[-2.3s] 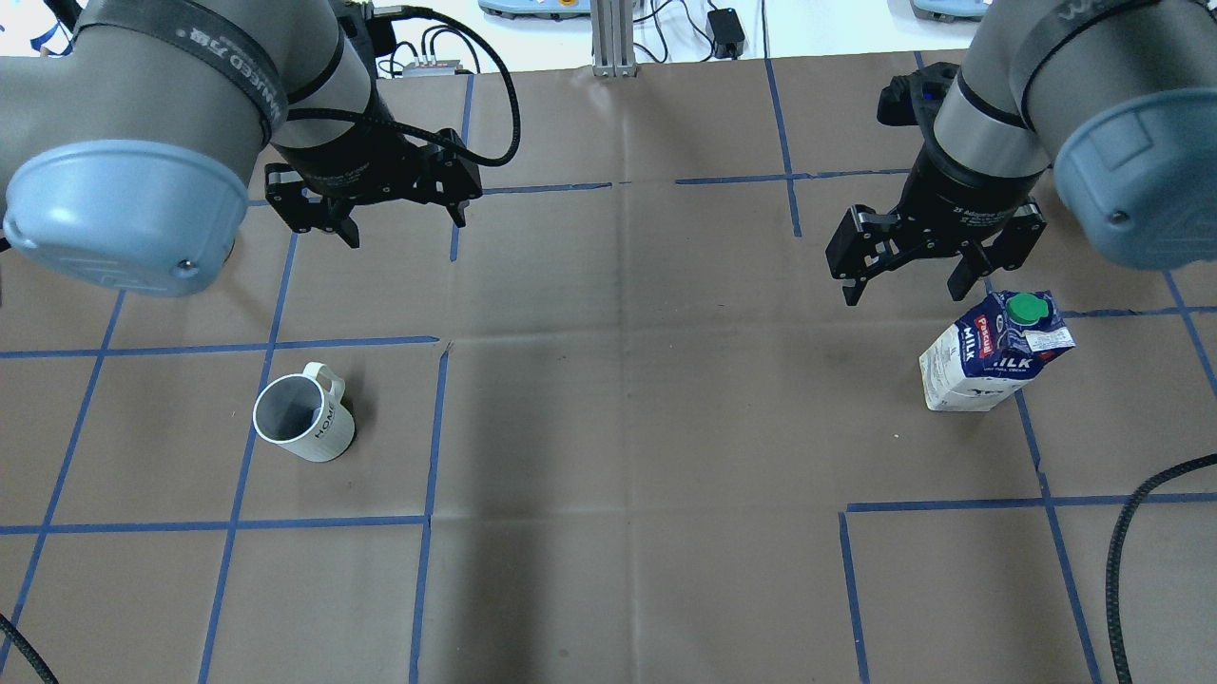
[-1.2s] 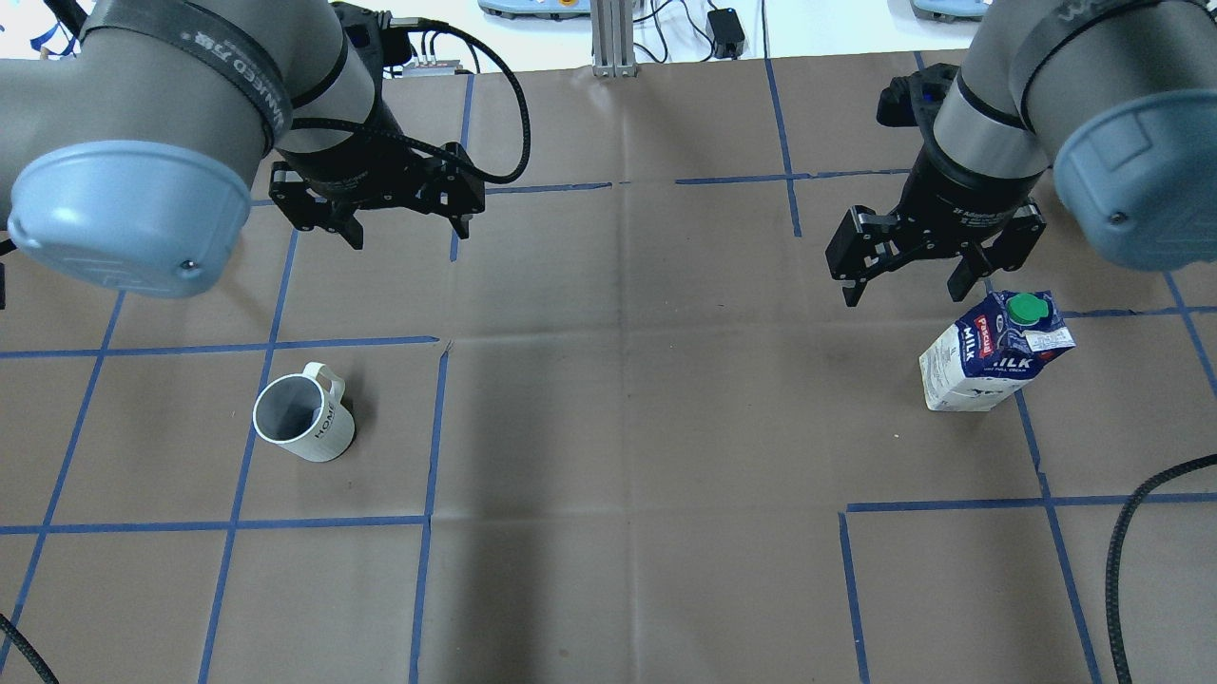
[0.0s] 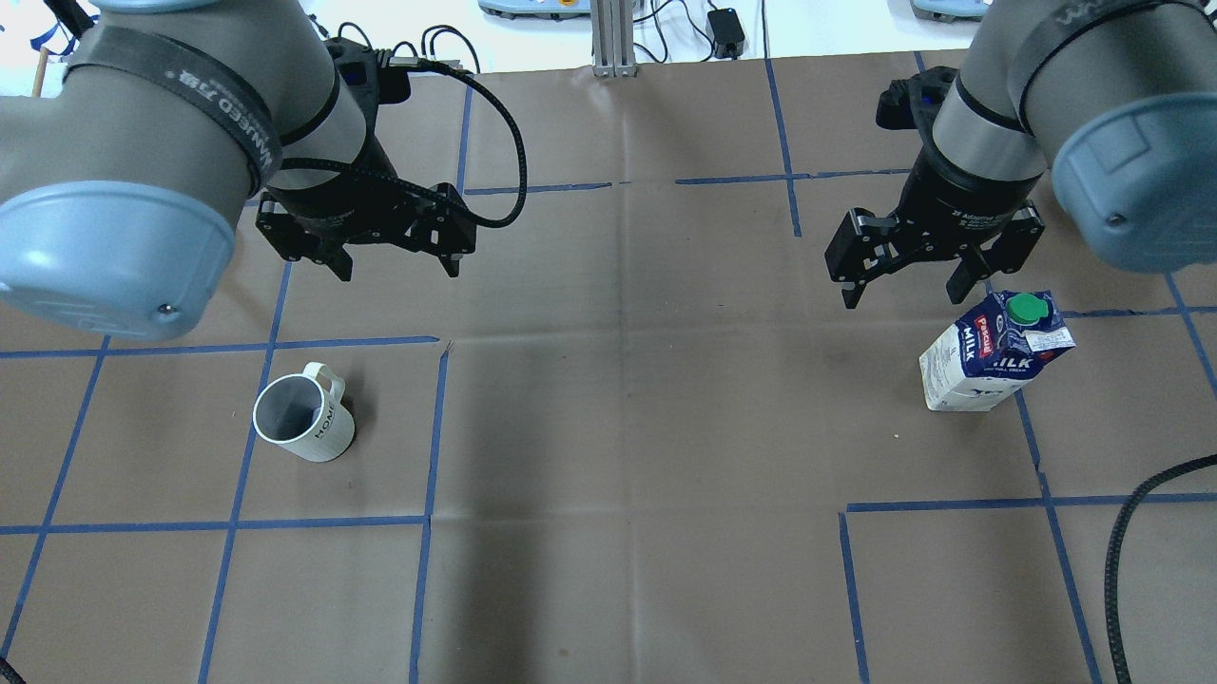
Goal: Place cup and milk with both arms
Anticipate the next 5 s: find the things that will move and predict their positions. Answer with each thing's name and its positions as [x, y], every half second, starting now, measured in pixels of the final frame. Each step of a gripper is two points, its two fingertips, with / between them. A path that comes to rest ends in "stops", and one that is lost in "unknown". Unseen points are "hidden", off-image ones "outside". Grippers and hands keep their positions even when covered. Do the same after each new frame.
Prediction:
white mug: [304, 414] [304, 414] [304, 414] [304, 414] [304, 414] [304, 414] [304, 414] [304, 414] [304, 414] [306, 388] [337, 350]
robot's left gripper: [351, 274]/[449, 270] [270, 332]/[369, 338] [205, 386]/[295, 396] [199, 420]/[281, 423] [207, 434]/[285, 434] [203, 415]/[279, 414] [213, 416]/[285, 418] [239, 419]/[292, 420] [264, 419]/[275, 418] [263, 400]/[266, 400] [313, 346]/[317, 346]

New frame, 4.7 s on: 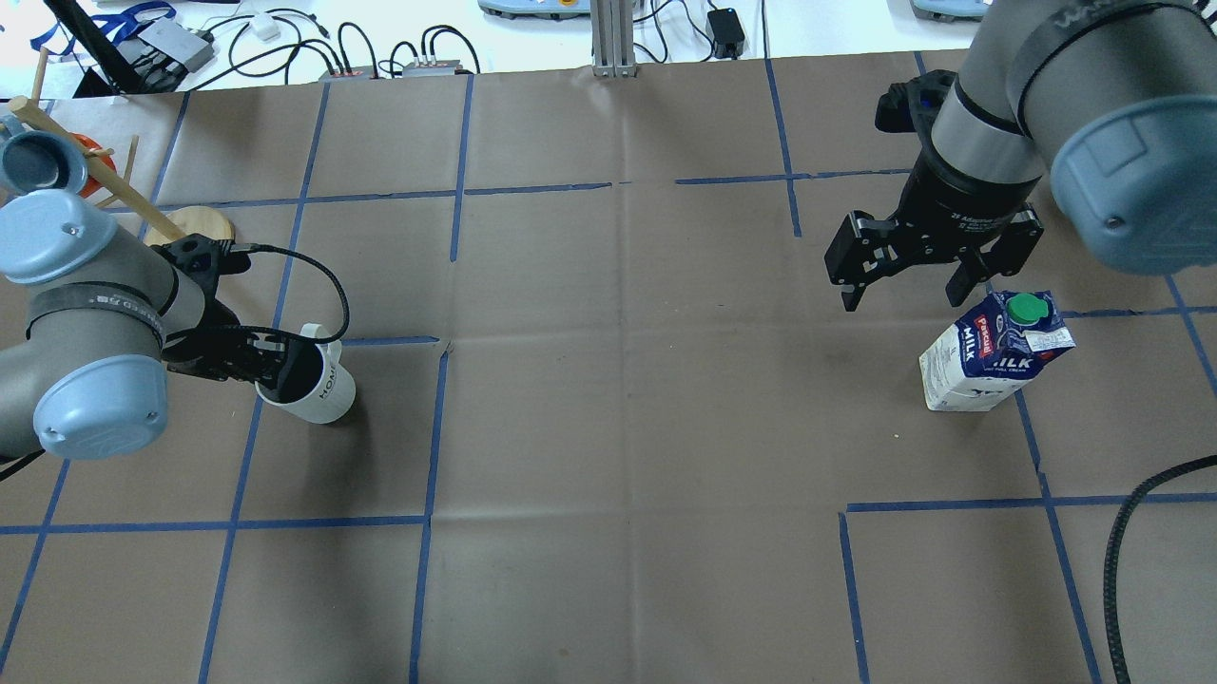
white mug: [306, 376] [366, 333] [475, 277] [542, 241] [574, 235] [584, 223] stops
robot's left gripper: [269, 383]/[272, 383] [345, 330]/[348, 330] [441, 275]/[444, 275] [515, 236]/[518, 236] [546, 227]/[548, 227] [553, 216]/[556, 216] [555, 212]/[557, 212] [554, 216]/[557, 216] [542, 216]/[566, 213] [501, 206]/[561, 203] [391, 247]/[470, 250]
robot's right gripper: [852, 301]/[947, 298] [852, 301]/[947, 298] [851, 301]/[947, 298] [851, 301]/[947, 298] [851, 302]/[947, 299] [851, 302]/[947, 299] [850, 312]/[945, 308] [848, 322]/[942, 319] [849, 313]/[943, 310] [858, 272]/[957, 268] [865, 251]/[967, 247]

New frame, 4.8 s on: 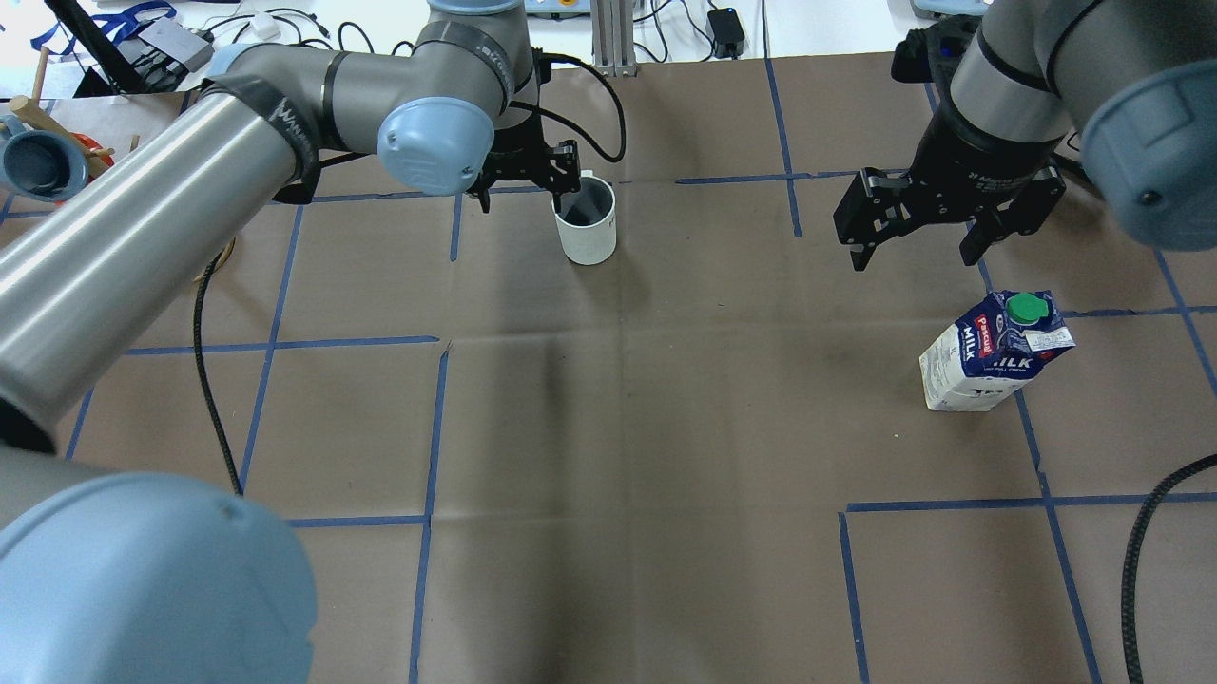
milk carton with green cap: [991, 353] [991, 353] [991, 353] [991, 353] [991, 353] [991, 353] [991, 353] [991, 353] [993, 353] [993, 328] [979, 276]
robot's left gripper: [443, 223]/[515, 225] [314, 290]/[406, 291] [259, 333]/[366, 331] [275, 359]/[380, 357] [279, 358]/[382, 360] [287, 352]/[388, 351] [290, 341]/[391, 340] stops
robot's right gripper: [864, 251]/[966, 248] [874, 252]/[976, 248] [1007, 241]/[1113, 240] [1041, 287]/[1140, 289] [1013, 321]/[1106, 324] [1009, 302]/[1100, 304] [990, 304]/[1077, 309] [983, 315]/[1066, 321] [984, 327]/[1050, 331] [997, 319]/[1034, 321] [993, 251]/[1033, 250]

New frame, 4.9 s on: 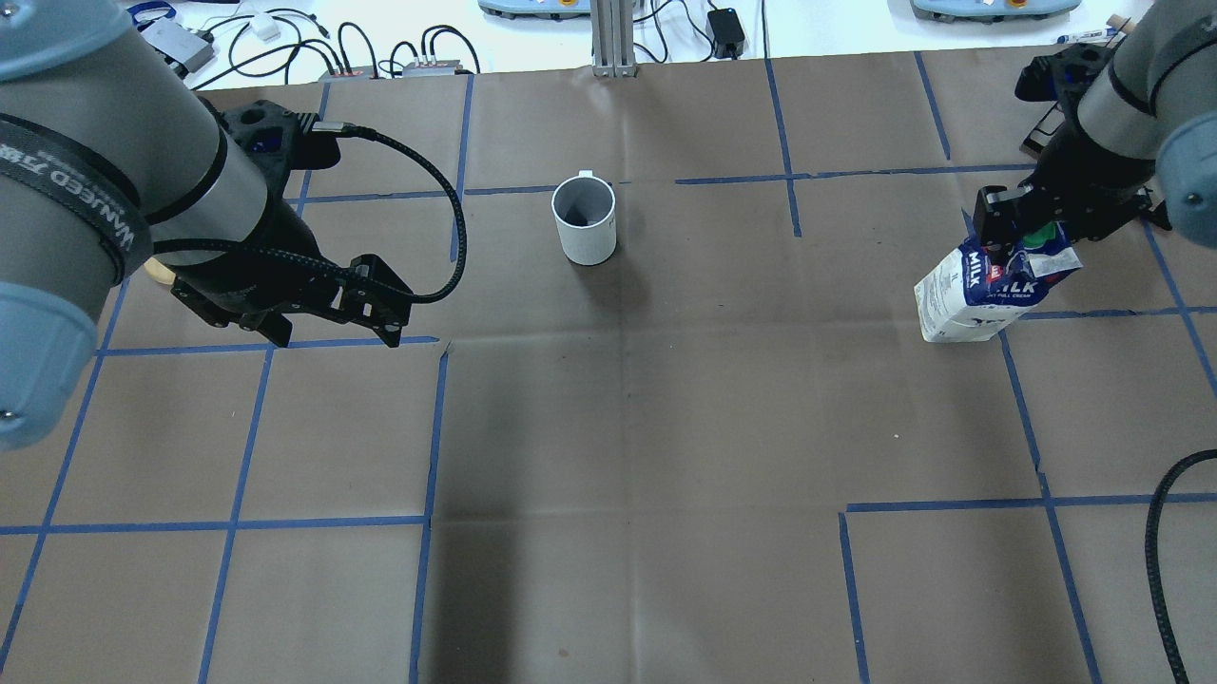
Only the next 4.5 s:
milk carton with green cap: [991, 283] [889, 224] [785, 168] [693, 173] [654, 182] stops
robot's right gripper: [993, 259]/[1033, 258] [912, 184]/[951, 178] [749, 134]/[784, 127] [660, 149]/[691, 142] [641, 158]/[688, 149] [648, 143]/[719, 130] [708, 127]/[788, 110] [852, 190]/[949, 176] [878, 242]/[984, 237] [862, 250]/[967, 248]

